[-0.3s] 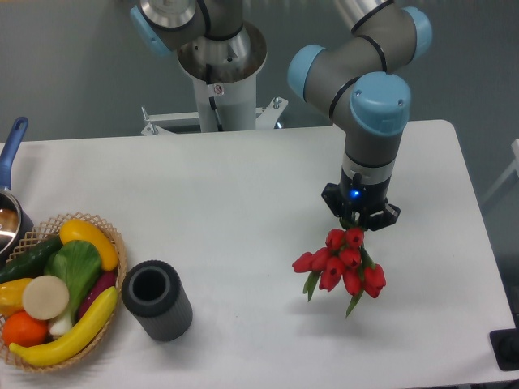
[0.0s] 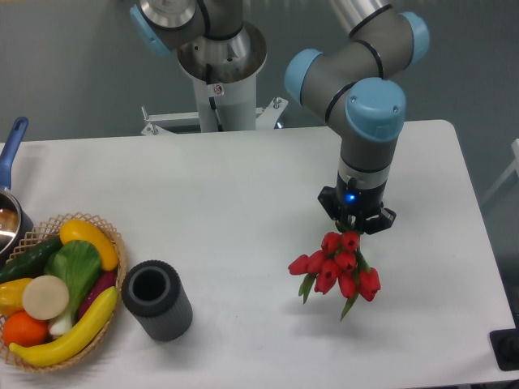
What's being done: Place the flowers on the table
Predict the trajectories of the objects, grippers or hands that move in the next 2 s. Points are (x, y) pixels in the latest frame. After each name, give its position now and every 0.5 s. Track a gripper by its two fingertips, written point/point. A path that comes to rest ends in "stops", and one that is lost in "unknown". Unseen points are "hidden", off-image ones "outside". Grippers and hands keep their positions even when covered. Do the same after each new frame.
red tulip bouquet: (339, 261) (324, 265) (302, 276) (299, 277) (298, 277)
black two-finger gripper: (347, 230)/(357, 233) (332, 236)/(342, 238) (314, 246)/(330, 252) (314, 237)/(350, 253) (314, 233)/(361, 254)

